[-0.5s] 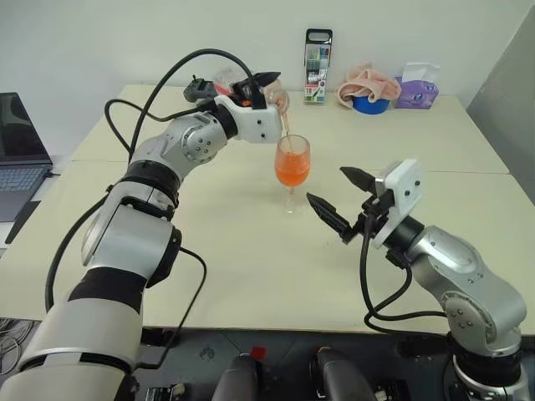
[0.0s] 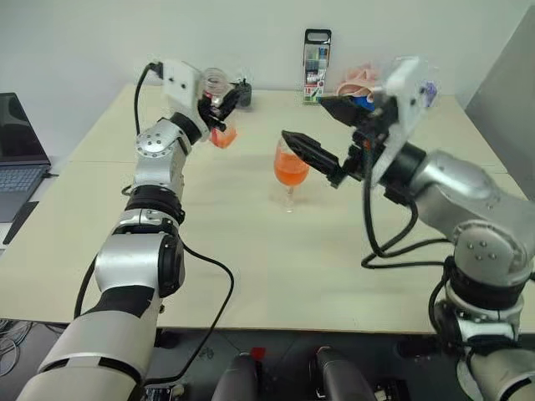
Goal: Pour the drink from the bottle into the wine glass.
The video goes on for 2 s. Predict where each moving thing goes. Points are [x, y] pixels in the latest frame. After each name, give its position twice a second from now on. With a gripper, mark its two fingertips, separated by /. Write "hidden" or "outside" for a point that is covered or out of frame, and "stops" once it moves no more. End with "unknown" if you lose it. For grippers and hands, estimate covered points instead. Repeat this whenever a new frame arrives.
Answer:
clear plastic drink bottle: [219, 111] [188, 154] [182, 164] stops
left gripper: [206, 81]/[240, 88] [167, 126]/[201, 128] [152, 131]/[187, 134] [143, 127]/[180, 130] [134, 123]/[172, 127]
right gripper: [282, 131]/[318, 99] [219, 160]/[249, 122] [216, 166]/[244, 128] [229, 166]/[254, 130] [242, 167]/[265, 131]

